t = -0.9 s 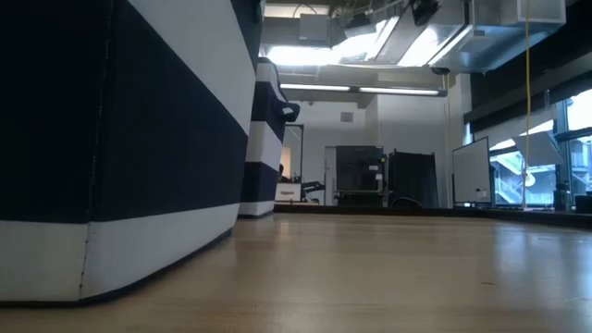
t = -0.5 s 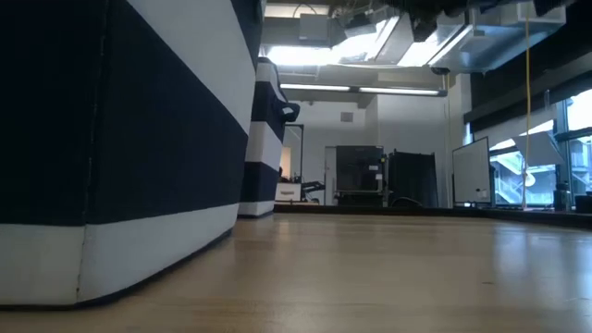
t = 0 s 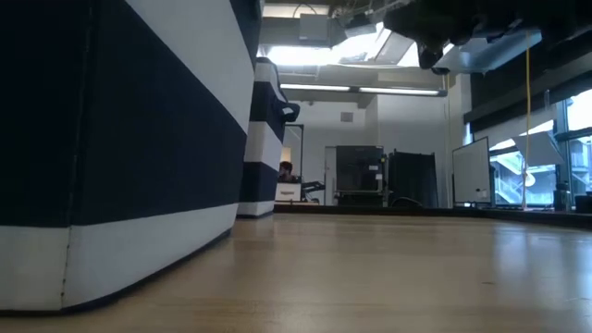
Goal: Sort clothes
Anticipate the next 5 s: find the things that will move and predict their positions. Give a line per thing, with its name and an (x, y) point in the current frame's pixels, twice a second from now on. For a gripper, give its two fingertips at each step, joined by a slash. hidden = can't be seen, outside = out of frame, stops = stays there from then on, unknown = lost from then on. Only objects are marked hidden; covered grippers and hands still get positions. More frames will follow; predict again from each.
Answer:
black robot gripper: (385, 23)/(388, 18) (426, 55)/(429, 47) (441, 83)/(445, 76) (456, 104)/(459, 98) (463, 94)/(467, 87) (471, 83)/(474, 77) stops

